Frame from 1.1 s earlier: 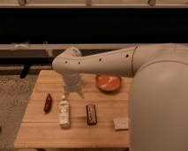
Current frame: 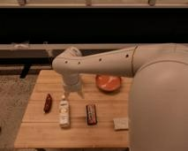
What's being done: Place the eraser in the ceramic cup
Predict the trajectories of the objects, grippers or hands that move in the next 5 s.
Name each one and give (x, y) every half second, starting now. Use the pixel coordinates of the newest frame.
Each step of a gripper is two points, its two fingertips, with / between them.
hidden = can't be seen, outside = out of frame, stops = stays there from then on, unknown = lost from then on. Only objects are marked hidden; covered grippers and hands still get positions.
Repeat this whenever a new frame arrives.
black and orange eraser: (91, 115) (91, 115) (91, 115) (91, 115) (91, 115) (91, 115) (91, 115) (91, 114) (91, 113) (90, 103) (88, 93)
robot's right gripper: (66, 99)/(84, 98) (66, 99)/(84, 98) (68, 100)/(86, 98) (76, 104)/(92, 102) (81, 105)/(96, 103) (82, 108)/(98, 106) (83, 110)/(98, 108) (87, 110)/(93, 109) (89, 107)/(91, 107) (88, 95)/(90, 95) (86, 78)/(87, 77)

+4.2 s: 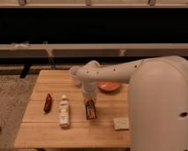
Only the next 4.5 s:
black and orange eraser: (91, 110) (89, 99) (87, 89) (85, 79) (83, 74) (80, 68) (77, 64) (76, 67) (76, 70) (76, 76)
robot's right gripper: (89, 104)/(90, 104) (88, 88)/(89, 87) (83, 73)/(85, 73) (83, 73)/(85, 73) (82, 68)/(83, 68) (79, 62)/(80, 61) (75, 58)/(78, 58) (68, 62)/(81, 61) (65, 64)/(82, 62) (66, 61)/(83, 59)

